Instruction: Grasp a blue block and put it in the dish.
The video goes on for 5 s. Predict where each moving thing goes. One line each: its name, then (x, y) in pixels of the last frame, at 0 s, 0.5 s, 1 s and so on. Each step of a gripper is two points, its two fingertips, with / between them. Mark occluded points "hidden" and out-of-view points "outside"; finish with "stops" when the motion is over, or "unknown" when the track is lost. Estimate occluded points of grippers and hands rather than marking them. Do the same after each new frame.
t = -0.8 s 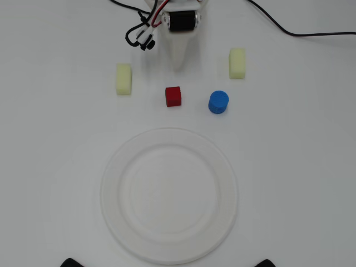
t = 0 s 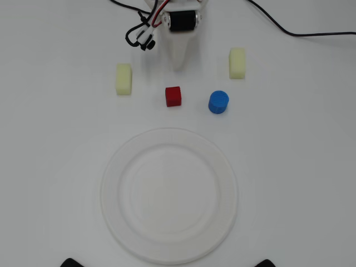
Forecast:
blue cylindrical block: (219, 102) (219, 102) (219, 102) (219, 102) (219, 102) (219, 102) (219, 102) (219, 102) (218, 103) (214, 101) (203, 91)
gripper: (177, 59)/(177, 59) (177, 59)/(177, 59) (174, 59)/(174, 59) (172, 52)/(172, 52) (178, 49)/(185, 65) (204, 53)/(222, 79) (216, 74)/(237, 99) (213, 83)/(231, 105) (210, 91)/(224, 109) (211, 93)/(216, 99) (198, 85)/(203, 90)

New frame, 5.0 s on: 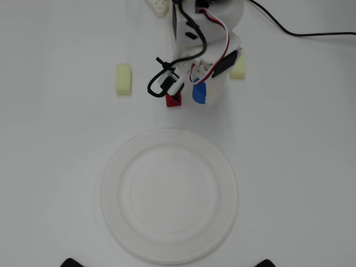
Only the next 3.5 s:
blue cylindrical block: (203, 91) (176, 122) (163, 157) (161, 172) stops
gripper: (198, 85)/(203, 90) (172, 121)/(177, 125) (160, 164)/(164, 170) (161, 164)/(164, 170) (163, 163)/(170, 176) (163, 143)/(185, 188) (148, 57)/(165, 119) (165, 29)/(187, 74)

